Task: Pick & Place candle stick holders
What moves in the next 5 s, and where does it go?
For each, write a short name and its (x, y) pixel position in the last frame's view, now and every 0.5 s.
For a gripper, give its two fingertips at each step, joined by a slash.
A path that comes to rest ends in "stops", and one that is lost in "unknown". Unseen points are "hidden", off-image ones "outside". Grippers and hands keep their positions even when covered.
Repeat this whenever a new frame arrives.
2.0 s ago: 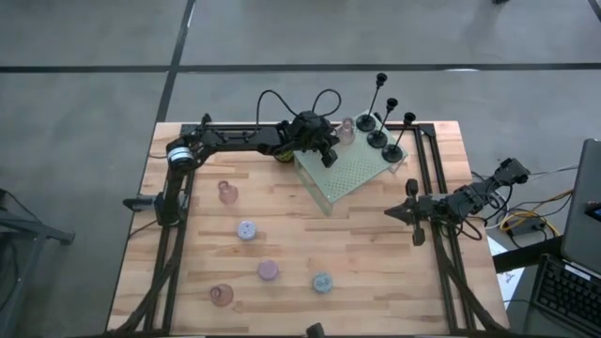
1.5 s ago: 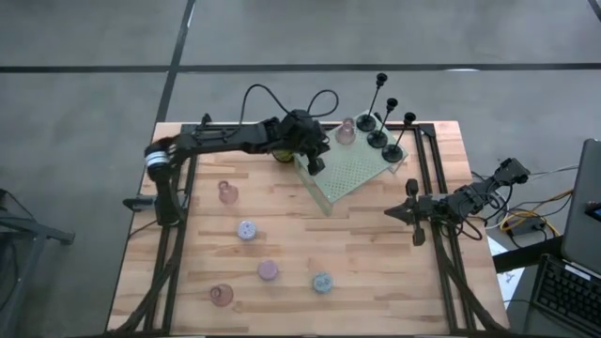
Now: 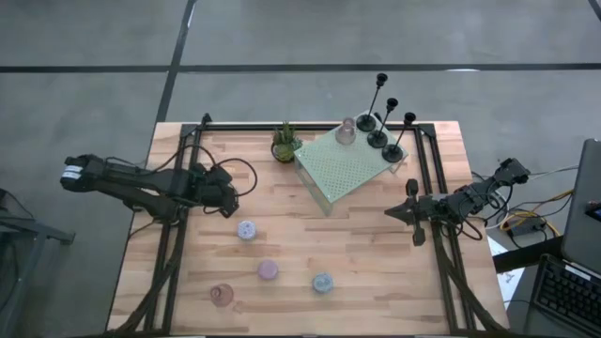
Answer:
pink glass candlestick holder: hidden (227, 192) (227, 192) (228, 191) (230, 188) (238, 184) (272, 173) (316, 165) (336, 159) (340, 156) (344, 153)
robot's left gripper: (224, 182)/(234, 193) (219, 181)/(229, 192) (222, 179)/(230, 190) (222, 174)/(231, 183) (228, 177)/(234, 184) (236, 174)/(241, 181) (265, 159)/(270, 167) (315, 148)/(320, 157) (338, 146)/(342, 156) (347, 146)/(351, 156) (346, 140)/(351, 150)

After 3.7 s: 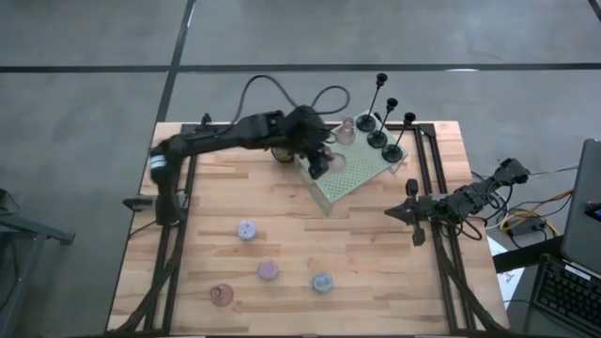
pink glass candlestick holder: (333, 161) (337, 158) (342, 155) (346, 151) (344, 151) (343, 155) (344, 155) (345, 154) (349, 152) (352, 149) (356, 146)
robot's left gripper: (327, 146)/(331, 155) (343, 144)/(348, 154) (350, 144)/(354, 154) (349, 137)/(354, 148) (346, 128)/(352, 142) (329, 144)/(334, 157) (330, 153)/(335, 164) (339, 148)/(343, 159) (338, 143)/(343, 154) (345, 139)/(350, 150) (347, 139)/(353, 150)

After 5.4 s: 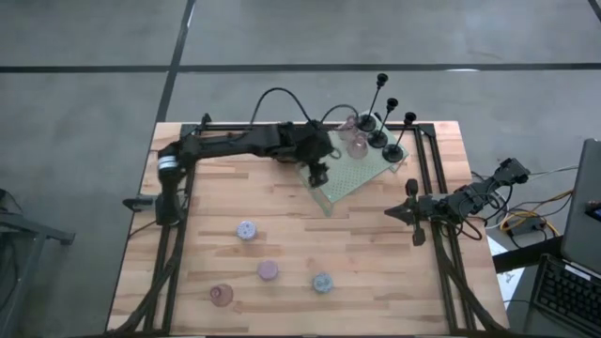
pink glass candlestick holder: (221, 295) (221, 295) (221, 295) (221, 295) (221, 295) (221, 295) (221, 294) (224, 290) hidden (262, 260) (306, 207)
robot's left gripper: (325, 156)/(329, 168) (282, 197)/(282, 211) (236, 238)/(238, 252) (210, 267)/(214, 281) (208, 278)/(212, 290) (208, 283)/(213, 295) (211, 285)/(215, 297) (218, 288)/(219, 292) (230, 277)/(230, 279) (256, 252)/(256, 254) (297, 197)/(297, 198)

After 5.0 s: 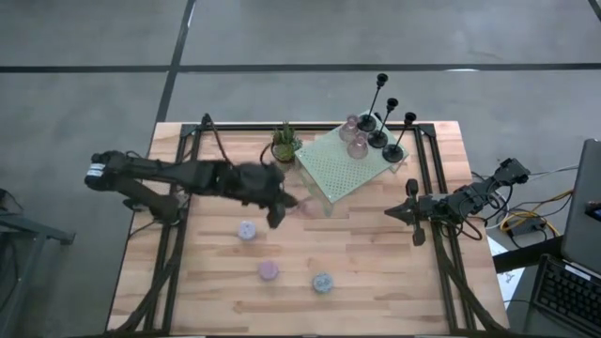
pink glass candlestick holder: (306, 207) (335, 167) (341, 165) (339, 165) (338, 167) (339, 169) (338, 169) (334, 170) stops
robot's left gripper: (297, 197)/(297, 198) (323, 159)/(324, 160) (335, 154)/(336, 155) (329, 156)/(330, 158) (334, 163)/(335, 164) (337, 159)/(338, 161) (330, 159)/(331, 161) (331, 157)/(334, 160) (336, 149)/(342, 155) (330, 155)/(333, 164) (321, 189)/(321, 189)
robot's right gripper: (384, 213)/(384, 213) (384, 213)/(384, 213) (384, 213)/(384, 213) (384, 213)/(384, 213) (384, 212)/(384, 212) (384, 212)/(384, 212) (384, 213)/(384, 213) (384, 213)/(384, 213) (384, 212)/(384, 212) (388, 195)/(388, 195) (378, 198)/(380, 190)

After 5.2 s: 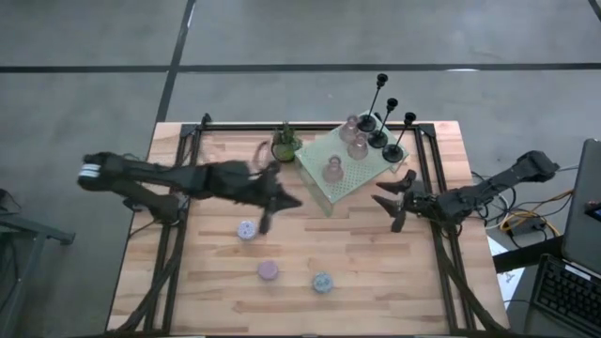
pink glass candlestick holder: (332, 170) (332, 170) (332, 170) (331, 170) (330, 169) (328, 169) (327, 168) (331, 168) (342, 169) (353, 170) (365, 166)
robot's left gripper: (301, 199)/(300, 200) (260, 202)/(260, 203) (247, 207)/(247, 207) (238, 212)/(238, 213) (240, 217)/(239, 218) stops
robot's right gripper: (372, 195)/(376, 185) (350, 187)/(356, 176) (336, 176)/(343, 166) (330, 175)/(337, 165) (329, 169)/(336, 159) (321, 168)/(329, 157) (323, 164)/(329, 157) (326, 165)/(331, 159) (340, 165)/(344, 160) (351, 165)/(354, 161) (364, 163)/(367, 159)

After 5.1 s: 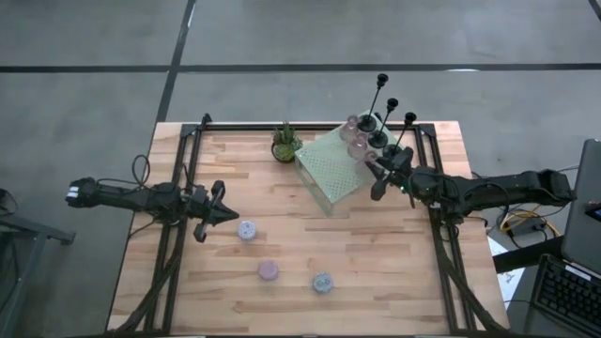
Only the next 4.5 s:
robot's right gripper: (366, 161)/(369, 157) (368, 159)/(372, 155) (368, 159)/(373, 154) (368, 159)/(373, 155) (367, 162)/(377, 153) (369, 176)/(379, 163) (375, 193)/(382, 179) (366, 227)/(367, 210) (349, 261)/(345, 235) (337, 270)/(334, 243)

